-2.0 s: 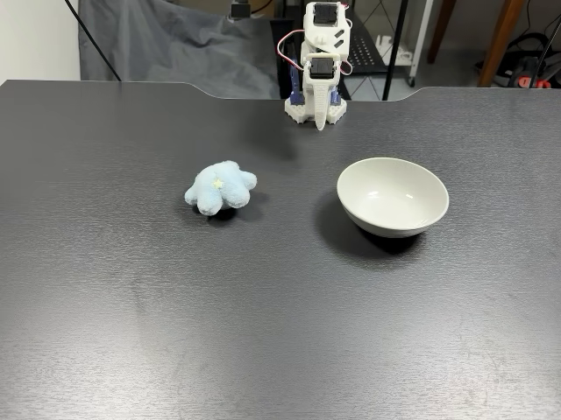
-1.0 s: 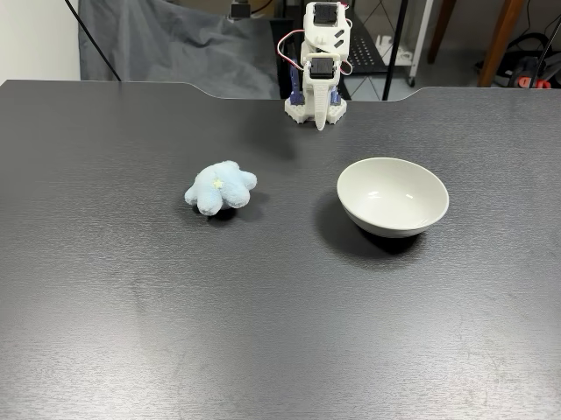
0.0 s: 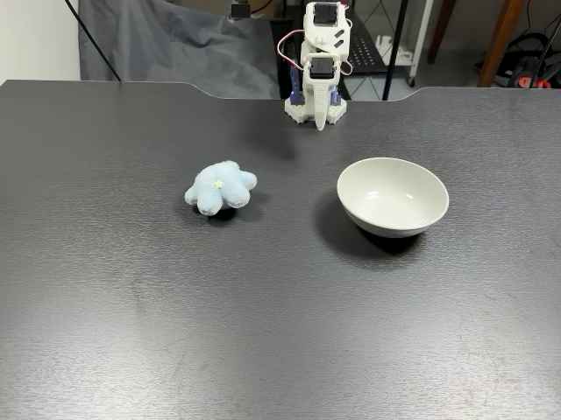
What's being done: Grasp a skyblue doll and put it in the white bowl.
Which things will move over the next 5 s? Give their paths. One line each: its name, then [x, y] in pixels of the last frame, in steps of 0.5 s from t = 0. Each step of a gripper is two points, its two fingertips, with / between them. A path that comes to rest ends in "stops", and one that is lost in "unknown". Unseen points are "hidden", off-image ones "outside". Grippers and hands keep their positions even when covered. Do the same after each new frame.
gripper: [319, 131]/[319, 131] [319, 131]/[319, 131] [319, 131]/[319, 131] [319, 131]/[319, 131] [321, 118]/[321, 117] outside outside [191, 59]/[190, 58] [159, 104]/[158, 104] [178, 133]/[178, 133] [200, 142]/[200, 142]

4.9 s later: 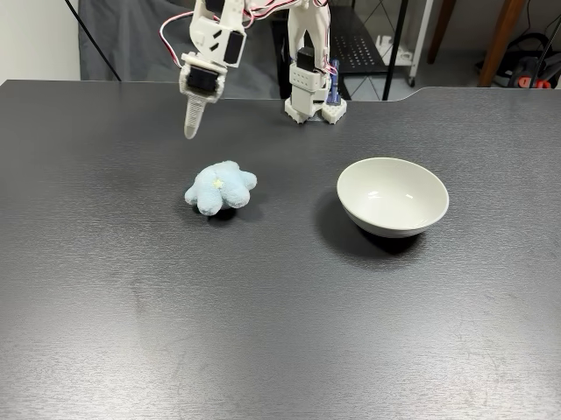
gripper: [188, 138]/[188, 138] [231, 144]/[231, 145] [247, 130]/[262, 153] [248, 124]/[274, 159] [206, 130]/[220, 159] [212, 151]/[225, 185] [217, 159]/[232, 196] [231, 170]/[253, 208] [226, 168]/[244, 206] [201, 178]/[214, 212] [199, 180]/[210, 210]

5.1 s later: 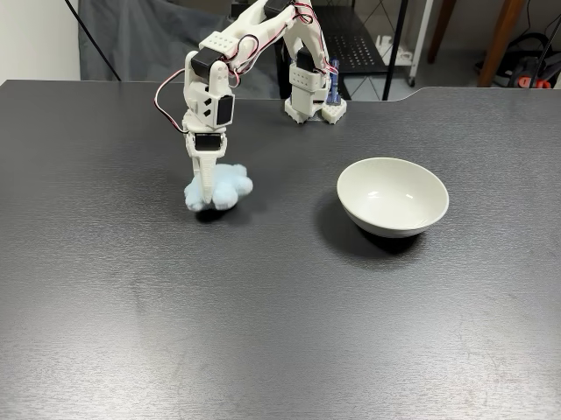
sky blue plush doll: [218, 186] [222, 176] [236, 158] [276, 126] [323, 113] [366, 106] [406, 101] [417, 119] [409, 151] [393, 189] [387, 206]
gripper: [198, 183]/[206, 206] [197, 184]/[198, 187] [201, 165]/[202, 167] [260, 142]/[263, 145] [313, 128]/[317, 130] [345, 117]/[350, 117] [384, 114]/[390, 114] [393, 131]/[398, 131] [394, 152]/[399, 152] [379, 155]/[392, 155] [367, 152]/[411, 154]

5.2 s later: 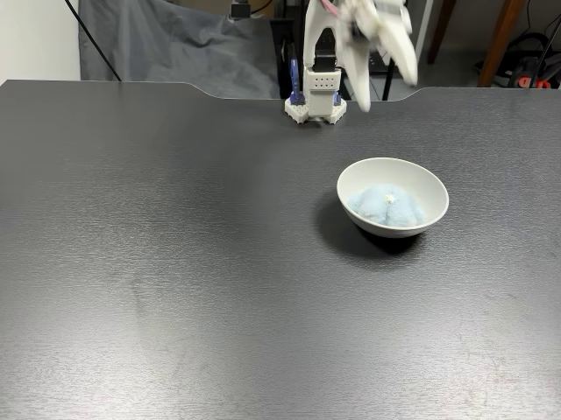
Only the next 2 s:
gripper: [366, 109]/[406, 91] outside outside outside [334, 39]/[334, 39]

